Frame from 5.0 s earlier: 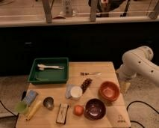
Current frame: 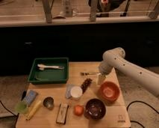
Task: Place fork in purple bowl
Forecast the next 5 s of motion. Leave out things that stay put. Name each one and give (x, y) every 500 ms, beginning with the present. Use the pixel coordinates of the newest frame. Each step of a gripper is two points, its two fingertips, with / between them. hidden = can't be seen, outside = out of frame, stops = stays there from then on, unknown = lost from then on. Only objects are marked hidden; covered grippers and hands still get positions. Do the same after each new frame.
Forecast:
robot's right gripper: (99, 85)/(99, 70) (99, 83)/(99, 69) (98, 81)/(98, 68) (98, 81)/(97, 68) (97, 81)/(97, 68) (97, 81)/(96, 69) (96, 82)/(96, 70) (95, 83)/(95, 71) (95, 83)/(94, 72) (94, 84)/(94, 73) (94, 82)/(94, 74)

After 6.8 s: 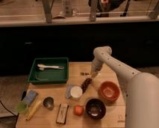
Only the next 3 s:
robot's right gripper: (93, 82)/(91, 70) (93, 82)/(90, 70) (92, 81)/(89, 69) (92, 80)/(89, 68) (92, 80)/(89, 68) (91, 80)/(89, 69) (91, 79)/(89, 73)

